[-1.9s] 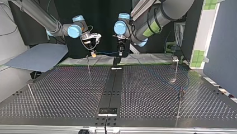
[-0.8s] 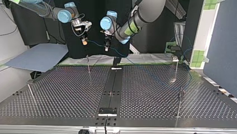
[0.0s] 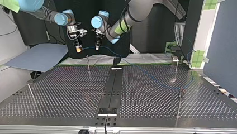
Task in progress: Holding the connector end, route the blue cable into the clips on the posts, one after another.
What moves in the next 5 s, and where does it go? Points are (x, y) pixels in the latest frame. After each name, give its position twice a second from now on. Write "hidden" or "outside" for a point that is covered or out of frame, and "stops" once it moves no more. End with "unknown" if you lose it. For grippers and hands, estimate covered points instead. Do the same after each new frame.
blue cable: (143, 71) (139, 72) (139, 72) (138, 73) (137, 73) (136, 73) (147, 66) (144, 68) (144, 67) (146, 67) (148, 66)
robot's left gripper: (97, 48) (92, 52) (92, 53) (94, 53) (93, 56) (92, 57) (92, 58) (92, 58) (90, 58) (91, 52) (92, 56)
robot's right gripper: (80, 49) (74, 51) (74, 53) (73, 53) (72, 54) (70, 56) (70, 56) (66, 56) (68, 56) (70, 53) (72, 52)

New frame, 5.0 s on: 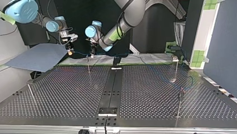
blue cable: (148, 66) (145, 67) (145, 68) (145, 68) stops
robot's left gripper: (92, 56) (93, 56) (93, 58) (94, 61) (93, 62) (94, 63) (93, 69) (94, 69) (95, 68) (95, 66) (95, 61)
robot's right gripper: (72, 52) (71, 53) (72, 54) (72, 56) (73, 56) (73, 59) (73, 63) (73, 66) stops

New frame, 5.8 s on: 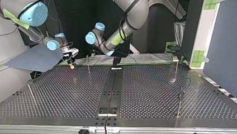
robot's left gripper: (93, 54) (91, 51) (89, 52) (88, 52) (88, 52) (89, 53) (88, 52) (86, 52) (80, 50) (77, 49) (81, 53)

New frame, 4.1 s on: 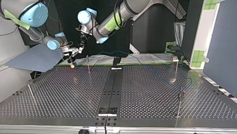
blue cable: (144, 66) (144, 66) (145, 66) (145, 66) (145, 66) (143, 66) (141, 67) (139, 68) (137, 67) stops
robot's left gripper: (80, 50) (77, 49) (85, 55) (95, 60) (101, 49) (107, 43) (114, 39) (126, 32) (132, 24) stops
robot's right gripper: (74, 65) (74, 65) (75, 65) (75, 65) (75, 64) (74, 64) (72, 64) (65, 66) (63, 68) stops

